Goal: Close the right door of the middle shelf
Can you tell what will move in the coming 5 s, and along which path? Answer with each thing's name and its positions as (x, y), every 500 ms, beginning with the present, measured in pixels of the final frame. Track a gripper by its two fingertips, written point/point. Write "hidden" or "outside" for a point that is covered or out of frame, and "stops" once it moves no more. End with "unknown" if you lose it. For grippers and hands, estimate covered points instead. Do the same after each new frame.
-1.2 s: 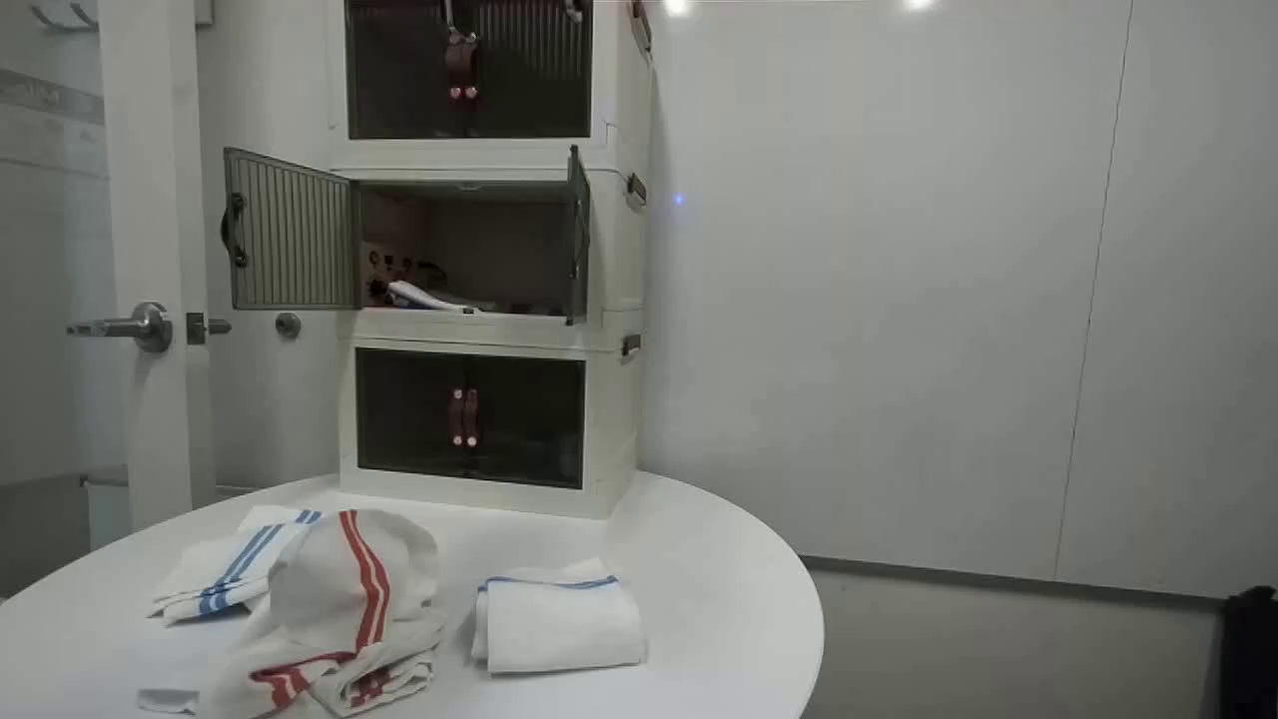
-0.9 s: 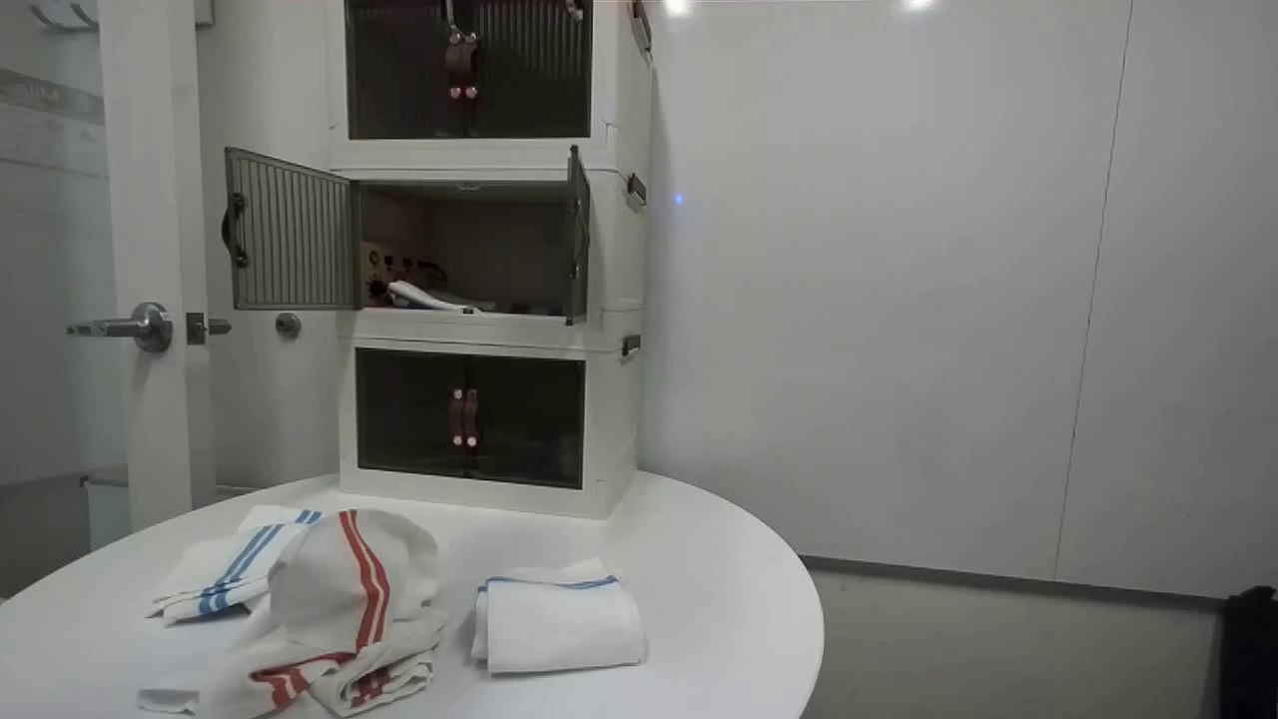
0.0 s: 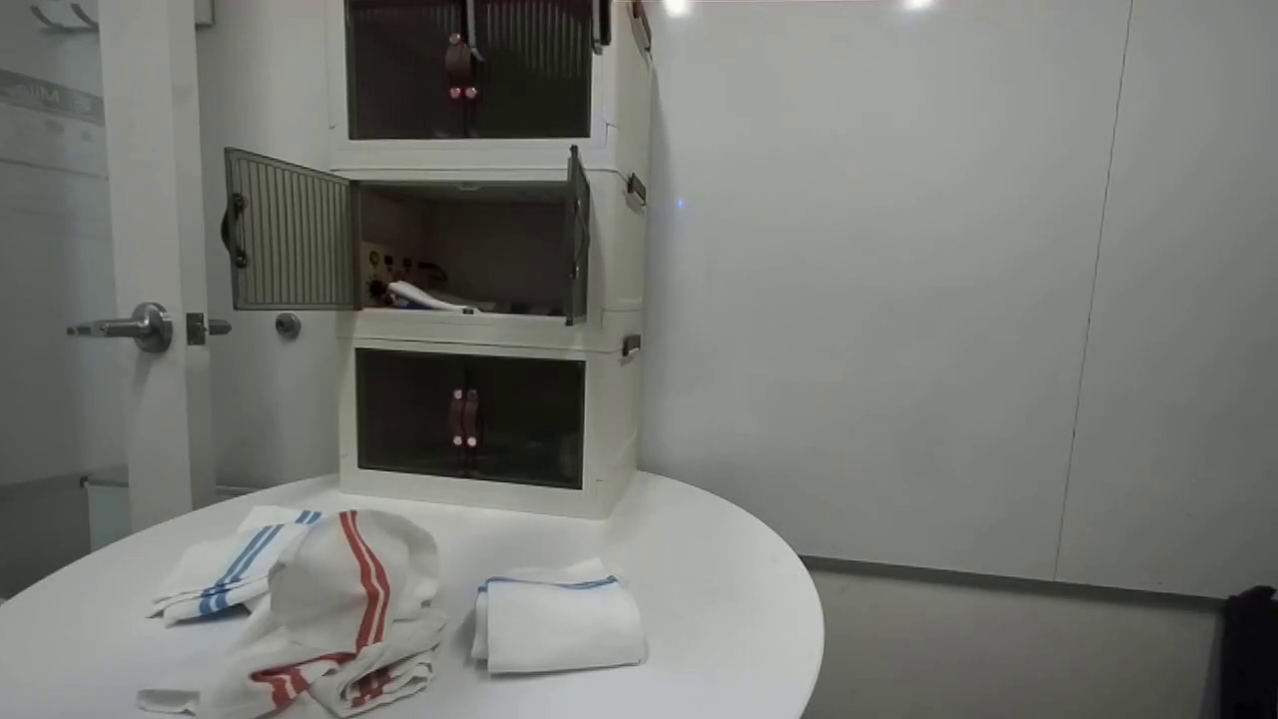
dark translucent cabinet door with brown handle: (579, 242) (579, 242) (579, 242) (579, 242) (577, 242) (574, 242) (555, 242) (539, 242) (530, 242) stops
gripper: (595, 54)/(485, 59) (608, 98)/(507, 76) (583, 119)/(496, 94) (592, 145)/(513, 127) (601, 167)/(528, 153) (575, 167)/(502, 150) (535, 166)/(461, 140) (508, 169)/(437, 141) (493, 187)/(428, 158) (509, 203)/(448, 185) (521, 204)/(454, 193)

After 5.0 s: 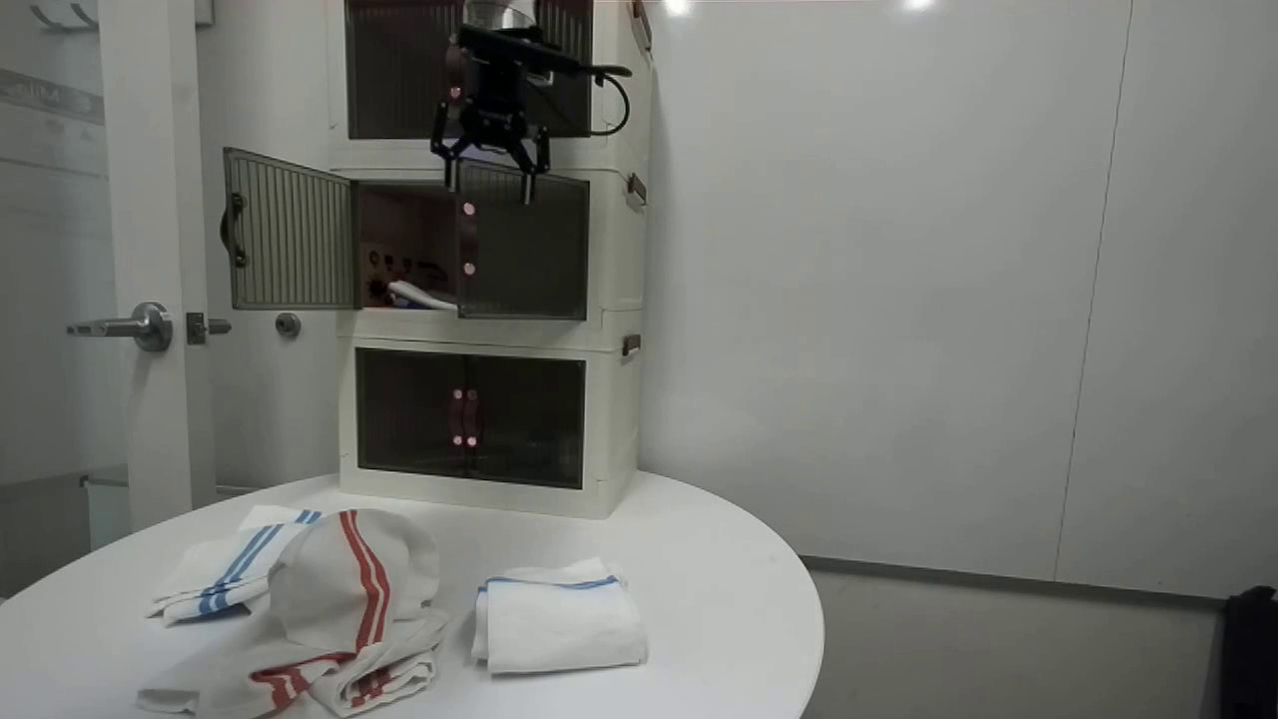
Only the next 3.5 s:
gripper: (521, 204)/(454, 193) (518, 208)/(451, 198) (501, 211)/(436, 201) (502, 217)/(442, 215) (504, 221)/(446, 223) (511, 262)/(449, 265) (551, 186)/(475, 189) (528, 116)/(437, 113)

